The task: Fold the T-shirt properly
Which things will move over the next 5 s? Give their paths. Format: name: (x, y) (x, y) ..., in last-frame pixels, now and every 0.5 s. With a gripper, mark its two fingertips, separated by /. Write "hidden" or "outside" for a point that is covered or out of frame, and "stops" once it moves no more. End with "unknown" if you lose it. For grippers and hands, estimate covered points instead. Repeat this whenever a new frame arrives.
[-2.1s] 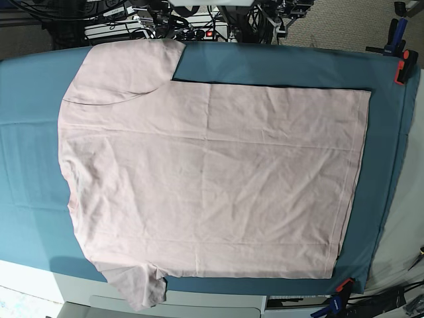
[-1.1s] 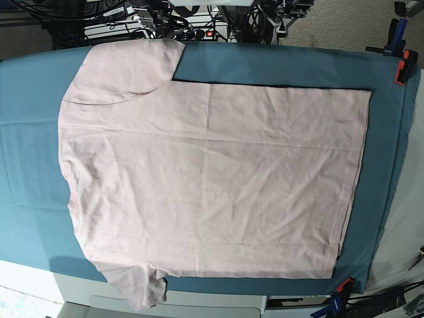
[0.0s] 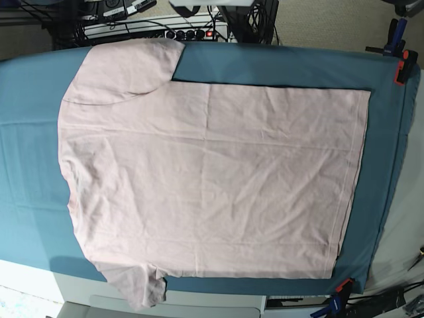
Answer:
robot's left gripper: outside (314, 25)/(310, 22) (325, 56)/(321, 52) (326, 56)/(322, 52) (325, 56)/(321, 52) (326, 64)/(322, 60) (335, 70)/(331, 67) (356, 99)/(348, 96) (387, 118)/(381, 119) (380, 109)/(372, 111) (360, 111)/(353, 111)
robot's right gripper: outside (40, 72)/(39, 72) (76, 87)/(76, 86) (66, 62)/(57, 51) (83, 72)/(71, 65) (92, 81)/(84, 73) (104, 71)/(97, 64) (105, 64)/(104, 63) stops

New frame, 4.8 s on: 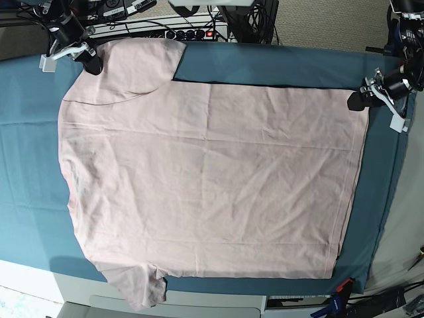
pale pink T-shirt: (203, 172) (203, 169) (202, 154) (200, 131) (197, 124) (197, 123) (197, 139) (197, 146) stops
robot's left gripper: (361, 111)/(352, 111) (357, 108)/(356, 108) (361, 77)/(360, 77) (355, 46)/(354, 46) (349, 29)/(348, 29) (342, 35)/(341, 34) (346, 85)/(345, 85) (332, 102)/(331, 101) (349, 113)/(348, 113) (362, 118)/(345, 114) (378, 112)/(361, 105)
robot's right gripper: (104, 64)/(104, 64) (107, 63)/(107, 63) (99, 28)/(98, 28) (76, 19)/(76, 18) (74, 10)/(74, 10) (82, 17)/(81, 17) (65, 86)/(64, 86) (78, 117)/(77, 117) (84, 120)/(84, 120) (92, 125)/(77, 120) (47, 79)/(37, 70)

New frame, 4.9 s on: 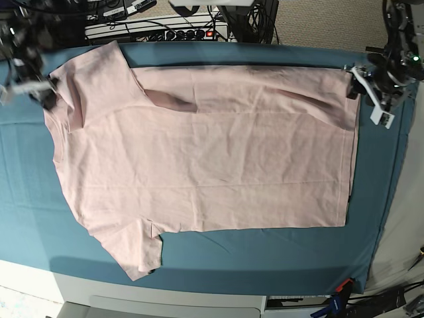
robot's left gripper: (365, 106)/(348, 100) (414, 132)/(396, 127) (414, 133)/(396, 127) (414, 133)/(396, 127) (414, 133)/(396, 127) (414, 131)/(396, 125) (411, 119)/(394, 113) (406, 120)/(389, 113) (406, 108)/(389, 102) (392, 86)/(377, 85) (372, 93)/(359, 92)
robot's right gripper: (57, 105)/(46, 97) (66, 64)/(57, 55) (77, 72)/(70, 63) (79, 67)/(78, 66) (91, 106)/(90, 106) (106, 158)/(93, 154) (48, 120)/(37, 111) (46, 102)/(42, 92) (63, 89)/(63, 88) stops

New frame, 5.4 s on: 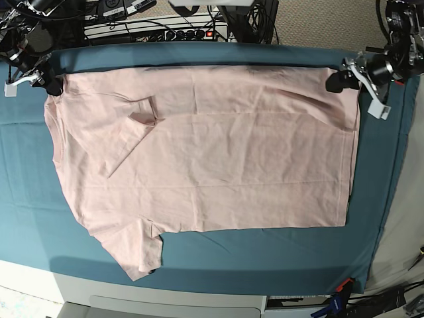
pale pink T-shirt: (197, 151) (196, 147) (196, 139) stops
robot's left gripper: (341, 92)/(328, 90) (338, 81)/(337, 81) (337, 71)/(336, 71) (337, 70)/(334, 69) (407, 89)/(395, 86) (408, 167)/(397, 164) (370, 216)/(361, 219) (352, 199)/(343, 203) (341, 200)/(340, 201) stops
robot's right gripper: (63, 90)/(63, 89) (57, 81)/(56, 80) (56, 74)/(56, 73) (57, 71)/(56, 70) (27, 95)/(19, 91) (23, 171)/(12, 167) (61, 202)/(52, 196) (75, 206)/(65, 200) (64, 204)/(53, 199) (63, 187)/(52, 180) (82, 196)/(71, 189)

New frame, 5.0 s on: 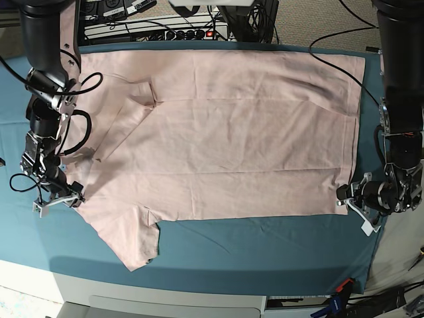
pale pink T-shirt: (196, 138) (196, 138) (199, 134) (201, 131) (200, 122) (198, 112) (197, 106) stops
robot's left gripper: (339, 201)/(338, 201) (339, 201)/(338, 201) (346, 201)/(345, 202) (358, 200)/(357, 201) (366, 180)/(366, 180) (358, 157)/(357, 157) (358, 140)/(358, 140) (362, 131)/(362, 131) (366, 134)/(360, 135) (386, 159)/(378, 156) (379, 181)/(371, 177)
robot's right gripper: (82, 196)/(71, 189) (80, 195)/(79, 194) (74, 185)/(73, 184) (69, 174)/(68, 173) (62, 154)/(61, 154) (55, 136)/(54, 136) (60, 121)/(59, 120) (62, 115)/(61, 115) (67, 117)/(57, 116) (34, 164)/(24, 160) (86, 188)/(78, 182)

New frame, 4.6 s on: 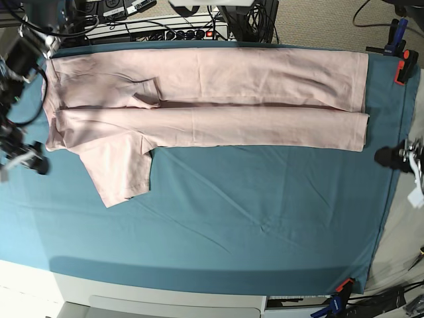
robot's left gripper: (383, 168)/(376, 165) (379, 181)/(371, 177) (379, 180)/(372, 178) (379, 180)/(372, 177) (379, 180)/(372, 177) (379, 180)/(372, 177) (381, 180)/(374, 177) (381, 180)/(374, 177) (381, 180)/(374, 177) (394, 148)/(384, 145) (360, 124)/(351, 122)
robot's right gripper: (50, 167)/(40, 162) (99, 187)/(91, 180) (112, 179)/(111, 179) (139, 120)/(138, 120) (143, 85)/(142, 85) (164, 61)/(157, 65) (161, 87)/(161, 87) (112, 91)/(111, 91) (188, 82)/(188, 82) (112, 104)/(108, 105) (90, 106)/(82, 107)

